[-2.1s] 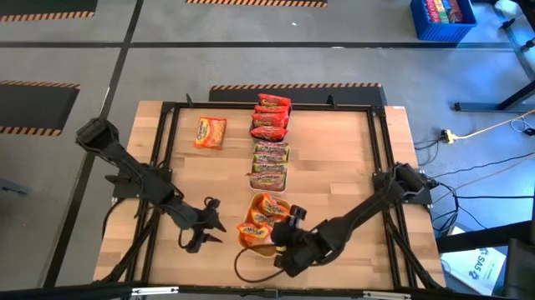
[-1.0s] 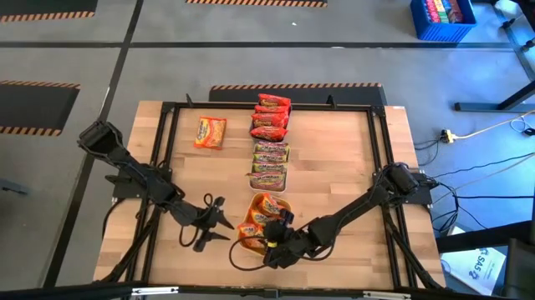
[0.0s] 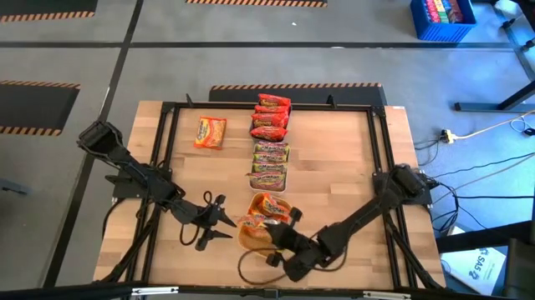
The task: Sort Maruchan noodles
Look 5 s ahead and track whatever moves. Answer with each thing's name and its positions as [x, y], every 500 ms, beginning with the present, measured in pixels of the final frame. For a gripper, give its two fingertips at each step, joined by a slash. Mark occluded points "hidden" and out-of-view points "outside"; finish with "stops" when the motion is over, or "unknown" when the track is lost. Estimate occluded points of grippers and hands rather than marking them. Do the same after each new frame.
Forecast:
orange Maruchan noodle packet: [254, 223] [255, 226] [255, 229] [256, 232] [255, 233] [256, 232] [261, 226] [264, 223] stops
orange Maruchan noodle packet: [265, 218] [265, 218] [265, 218] [265, 218] [265, 218] [266, 217] [267, 212] stops
orange Maruchan noodle packet: [274, 208] [274, 208] [274, 208] [274, 208] [274, 208] [275, 206] [275, 201] stops
robot's left gripper: [237, 227]/[233, 237] [238, 226]/[235, 236] [238, 226]/[235, 236] [239, 225]/[236, 235] [238, 229]/[234, 238] [243, 232]/[240, 241] [248, 239]/[245, 248] [250, 239]/[246, 249] [248, 240]/[244, 249] [243, 211]/[241, 221] [227, 158]/[231, 164]
robot's right gripper: [263, 225]/[263, 225] [259, 232]/[259, 232] [259, 238]/[259, 238] [266, 239]/[268, 231] [251, 249]/[252, 246] [258, 248]/[258, 247] [263, 231]/[263, 231] [267, 221]/[267, 220] [269, 233]/[271, 223] [294, 233]/[296, 221] [305, 214]/[308, 205]

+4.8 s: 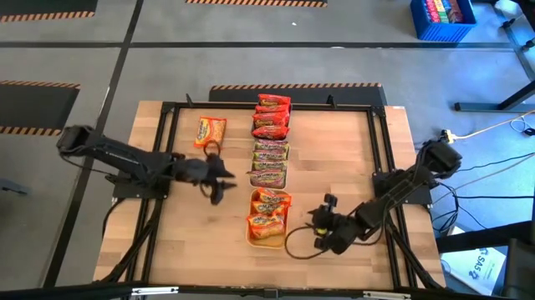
orange Maruchan noodle packet: [211, 133] [211, 133] [210, 137] [211, 158] [215, 193] [216, 211] [213, 213] [212, 213] stops
robot's left gripper: [236, 179]/[238, 187] [212, 131]/[218, 134] [214, 135]/[220, 137] [214, 158]/[218, 163] [215, 194]/[216, 202] [217, 225]/[216, 233] [227, 204]/[228, 216] [218, 188]/[221, 199] [205, 189]/[208, 197] [208, 196]/[210, 202] [210, 205]/[210, 211]
robot's right gripper: [305, 224]/[307, 215] [304, 212]/[307, 204] [304, 214]/[307, 206] [305, 219]/[308, 210] [306, 237]/[307, 230] [297, 253]/[296, 244] [287, 256]/[287, 246] [285, 255]/[285, 245] stops

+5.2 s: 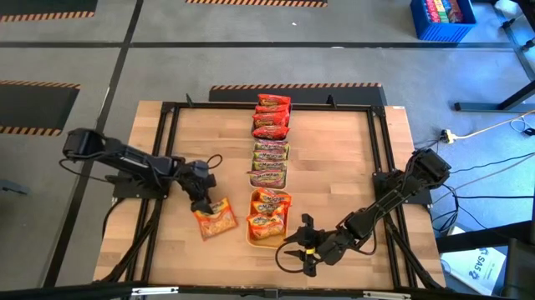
orange Maruchan noodle packet: [216, 219] [216, 220] [220, 221] [223, 219] [237, 223] [255, 228] [266, 232] [266, 234] stops
robot's left gripper: [211, 208]/[211, 215] [214, 211]/[214, 213] [218, 212]/[218, 212] [220, 213]/[220, 213] [221, 217]/[221, 217] [247, 224]/[247, 224] [259, 228]/[259, 228] [257, 235]/[257, 235] [262, 238]/[261, 241] [257, 226]/[255, 233] [236, 212]/[234, 217]
robot's right gripper: [284, 252]/[284, 242] [284, 251]/[284, 241] [284, 251]/[284, 241] [284, 251]/[284, 241] [284, 251]/[284, 241] [285, 250]/[285, 240] [303, 234]/[304, 224] [302, 232]/[304, 221] [302, 231]/[304, 220] [302, 231]/[304, 220] [292, 214]/[294, 205]

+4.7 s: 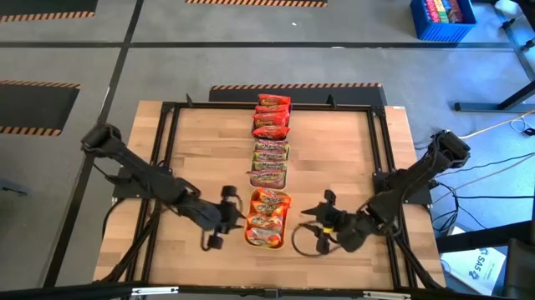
robot's left gripper: [246, 218]/[245, 226] [231, 205]/[230, 207] [227, 184]/[227, 184] [220, 173]/[220, 173] [214, 172]/[214, 172] stops
robot's right gripper: [300, 225]/[302, 214] [291, 206]/[291, 204] [304, 191]/[304, 189] [327, 182]/[326, 180] [336, 179]/[336, 178] stops

